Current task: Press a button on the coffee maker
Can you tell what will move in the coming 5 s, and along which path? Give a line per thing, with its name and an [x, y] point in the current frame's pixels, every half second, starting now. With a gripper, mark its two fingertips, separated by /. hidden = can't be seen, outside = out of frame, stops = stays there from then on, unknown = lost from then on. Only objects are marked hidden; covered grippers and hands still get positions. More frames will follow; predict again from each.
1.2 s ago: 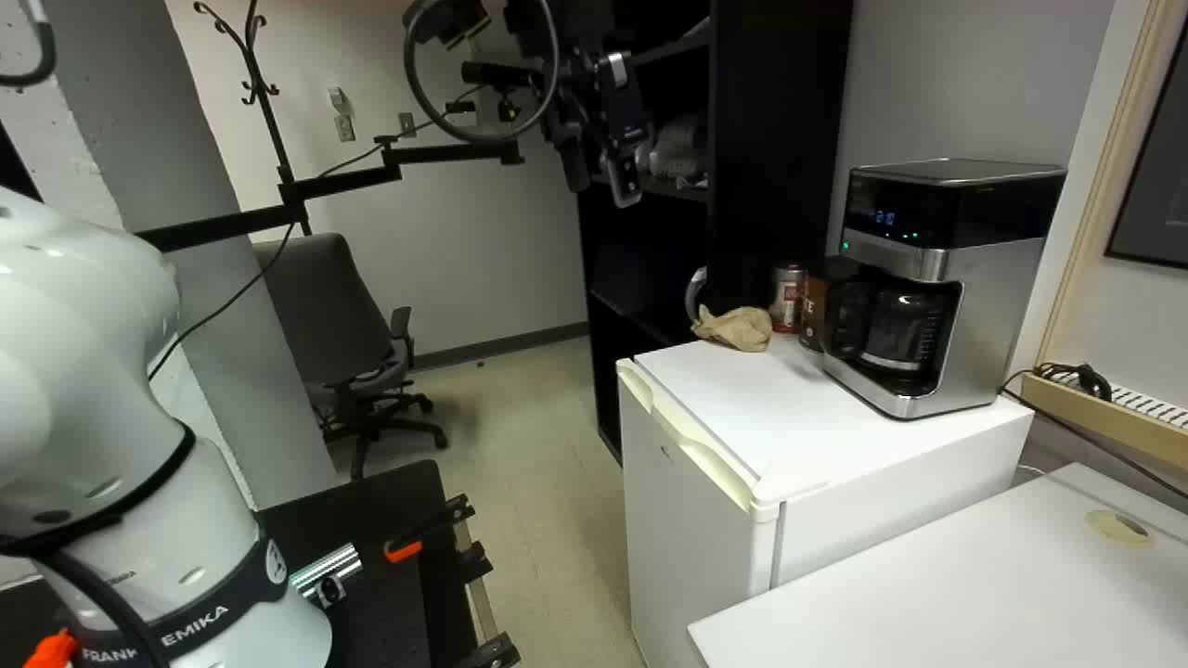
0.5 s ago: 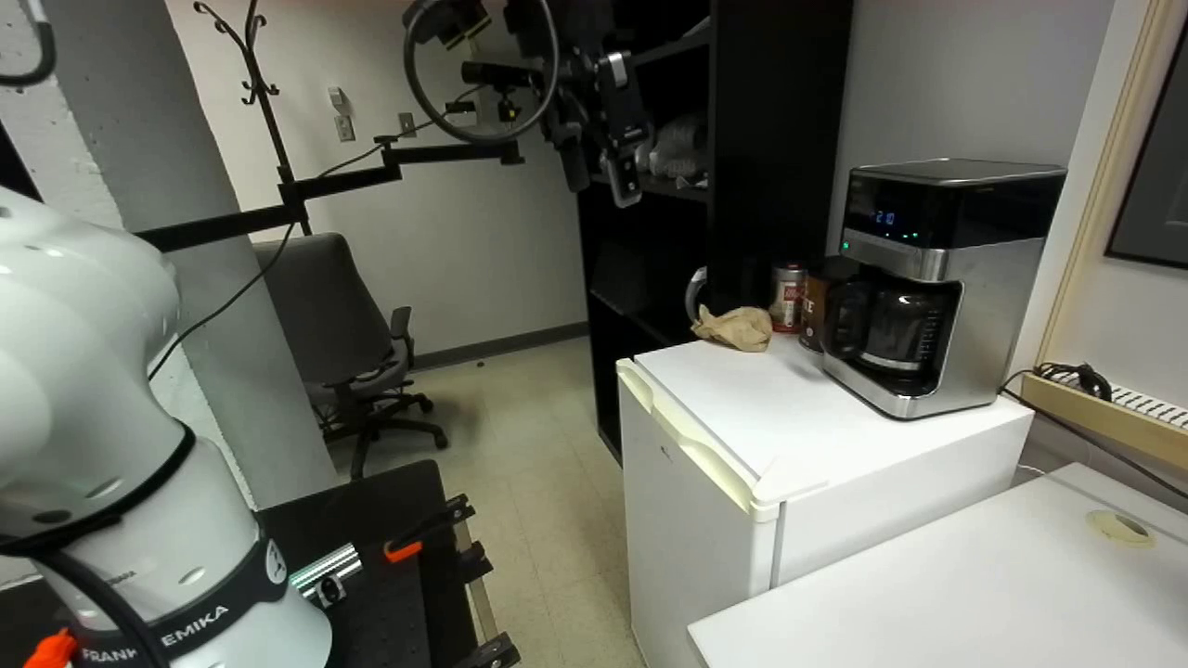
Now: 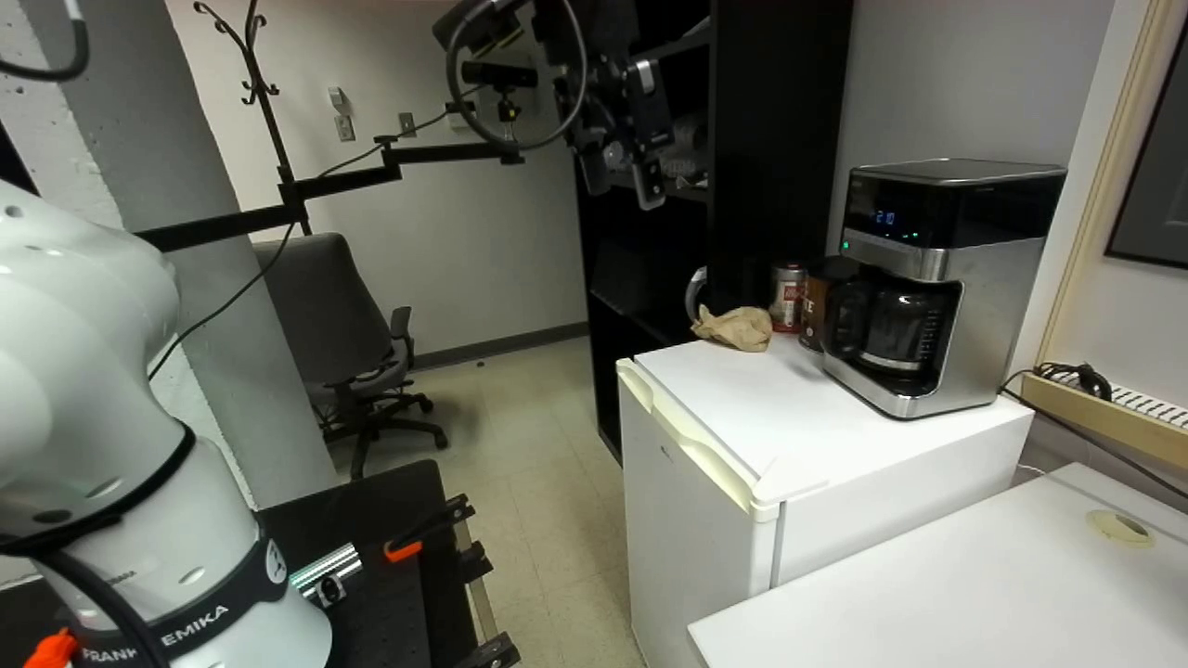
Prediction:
gripper: [654, 207]/[606, 196] [724, 208]/[672, 209] [780, 219]/[760, 224] [814, 221]/[813, 222] [844, 230]/[843, 230] [894, 229]/[893, 230] [918, 242]/[917, 242] [917, 251]/[917, 251] stops

